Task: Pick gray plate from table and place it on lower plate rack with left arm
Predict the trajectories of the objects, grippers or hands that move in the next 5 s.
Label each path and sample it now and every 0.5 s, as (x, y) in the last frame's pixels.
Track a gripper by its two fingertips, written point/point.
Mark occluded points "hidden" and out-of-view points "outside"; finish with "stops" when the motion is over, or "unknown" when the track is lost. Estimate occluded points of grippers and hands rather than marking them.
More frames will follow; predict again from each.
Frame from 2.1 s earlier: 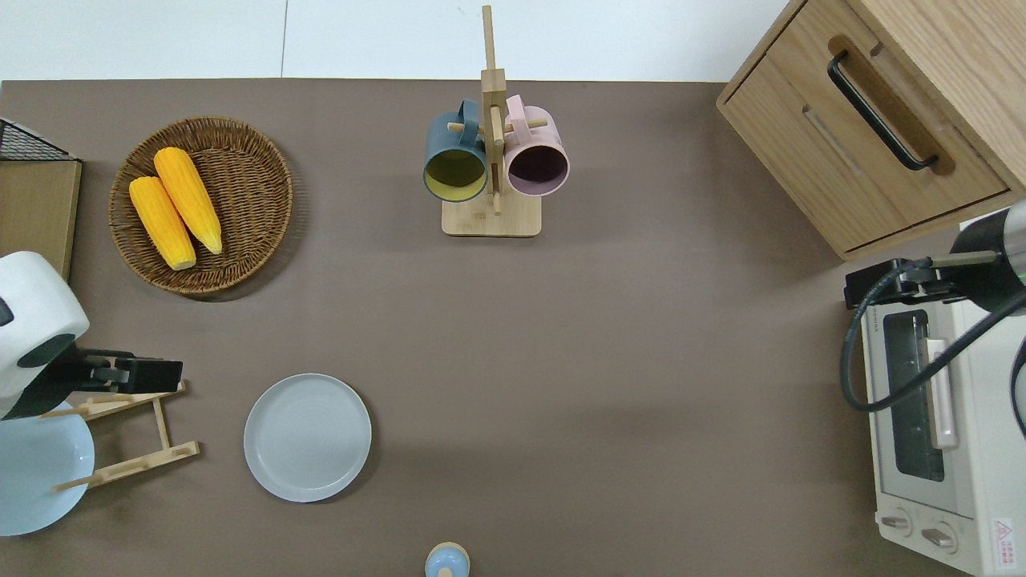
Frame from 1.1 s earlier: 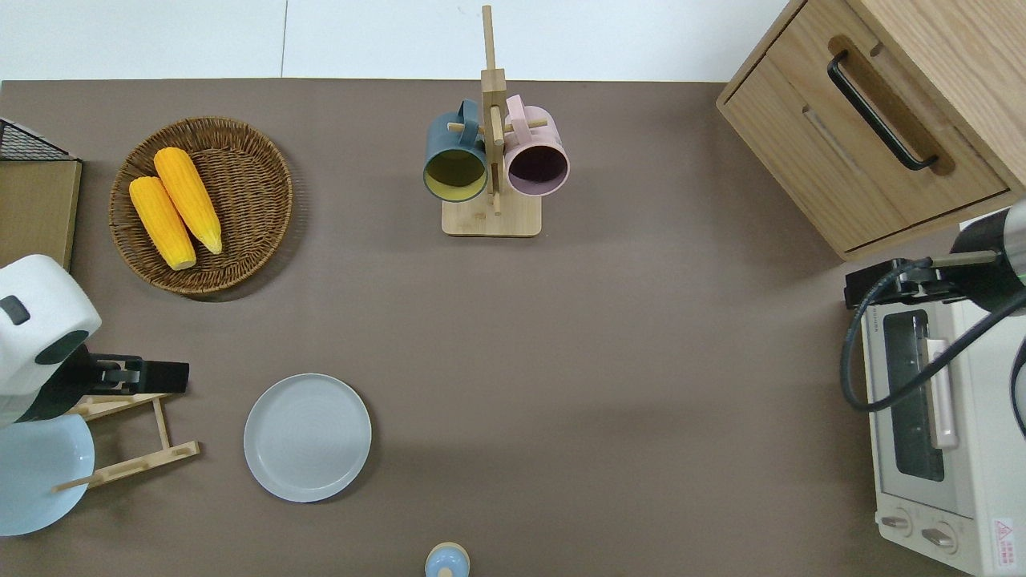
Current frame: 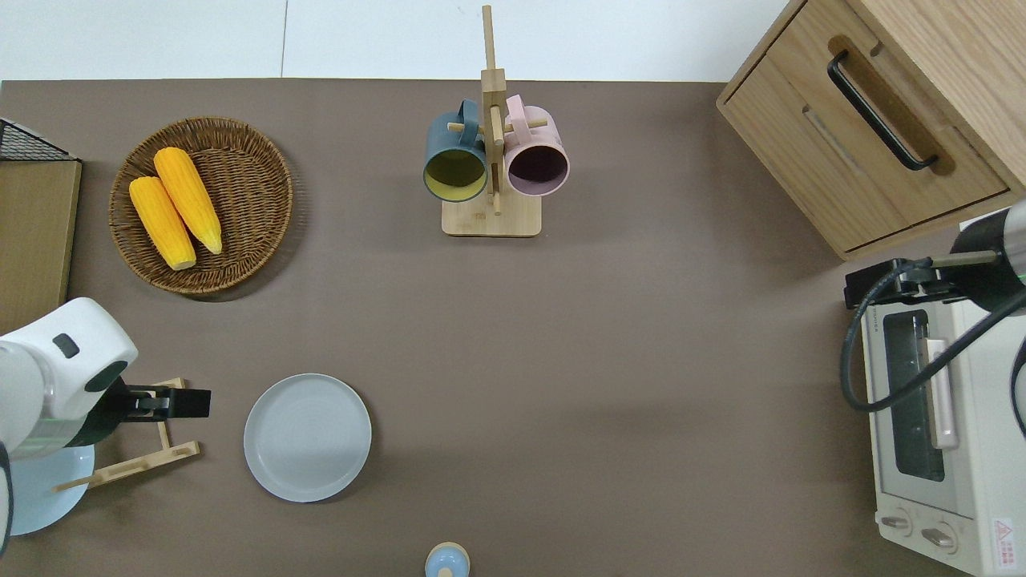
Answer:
robot's left gripper: (207, 407)/(129, 408) (230, 420)/(159, 422) (249, 426)/(183, 428) (257, 427)/(193, 429) (265, 425)/(202, 427) (273, 424)/(213, 425) (281, 419)/(222, 420) (286, 418)/(229, 419) (291, 418)/(234, 418) (279, 415)/(256, 415) (272, 416)/(265, 416)

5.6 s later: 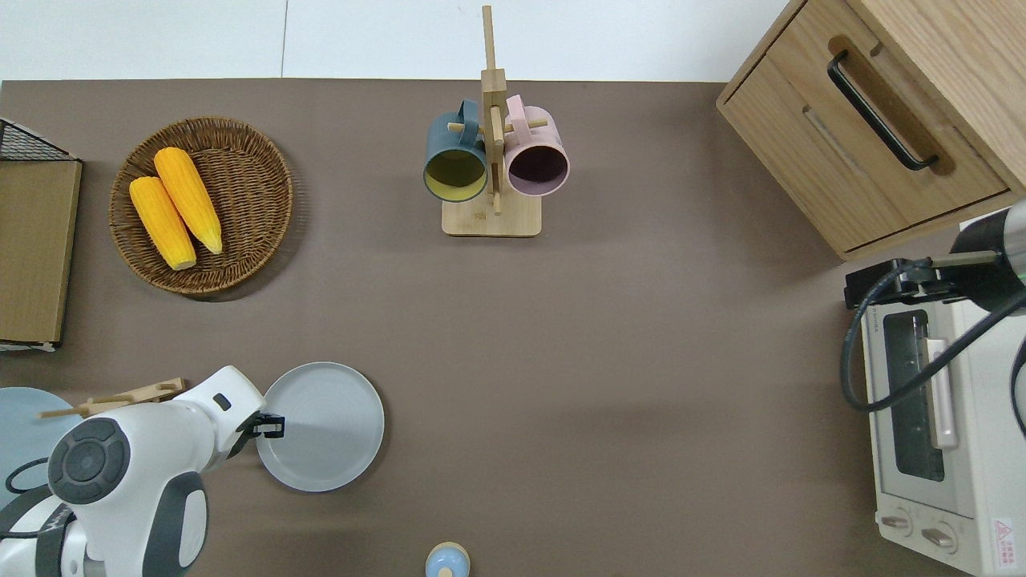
gray plate: (319, 426) (303, 433) (287, 440) (255, 448) (190, 462) (128, 474) hidden hidden hidden (102, 437) (115, 433)
robot's left gripper: (267, 420)/(263, 420) (245, 427)/(244, 427) (225, 435)/(224, 435) (192, 443)/(191, 443) (111, 456)/(110, 456) (37, 481)/(36, 481) (20, 486)/(19, 486) (19, 483)/(18, 483) (17, 478)/(16, 478) (29, 469)/(29, 469) (50, 459)/(49, 459)

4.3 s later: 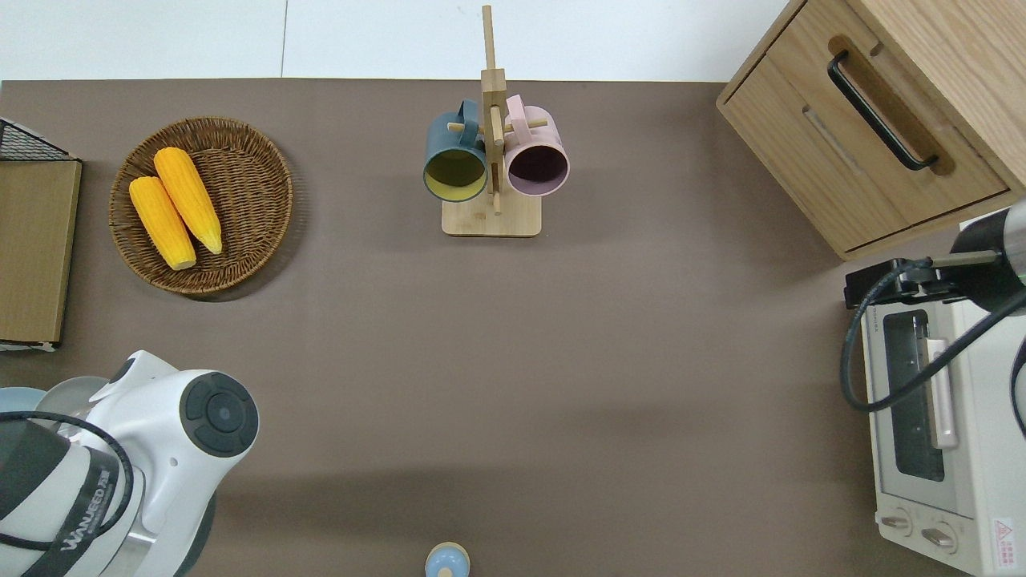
gray plate: (96, 439) (110, 435) (119, 429) (123, 424) (123, 425) (122, 427) (122, 430) hidden hidden (120, 442) (120, 442)
robot's left gripper: (21, 471)/(20, 472) (42, 464)/(41, 464) (55, 455)/(54, 455) (66, 446)/(65, 446) (84, 439)/(55, 448) (115, 428)/(33, 452) (135, 407)/(48, 436) (192, 386)/(103, 412) (247, 373)/(158, 388) (273, 363)/(185, 366) (271, 365)/(183, 358)

